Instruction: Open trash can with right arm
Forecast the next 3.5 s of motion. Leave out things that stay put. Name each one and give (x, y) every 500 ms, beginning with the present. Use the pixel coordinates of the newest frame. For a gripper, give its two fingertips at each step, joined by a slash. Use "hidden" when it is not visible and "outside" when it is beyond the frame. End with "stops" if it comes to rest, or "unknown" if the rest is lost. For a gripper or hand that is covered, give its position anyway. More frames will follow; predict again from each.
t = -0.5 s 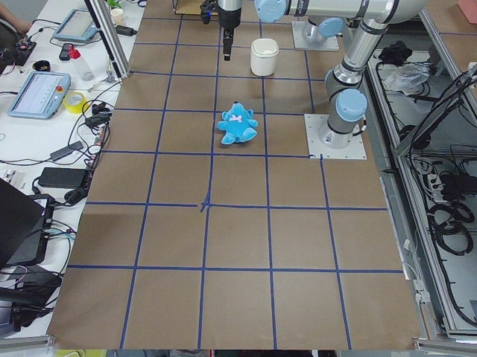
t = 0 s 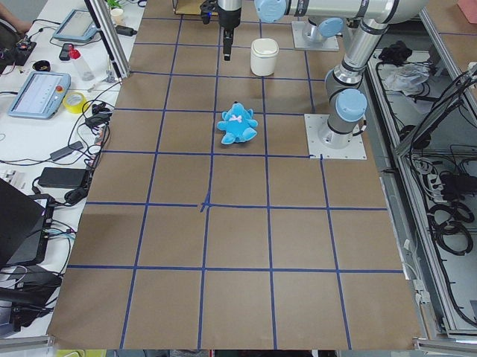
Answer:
right gripper: outside outside (265, 22)/(265, 21) (264, 34)/(264, 33) (264, 46)/(264, 44) outside outside outside

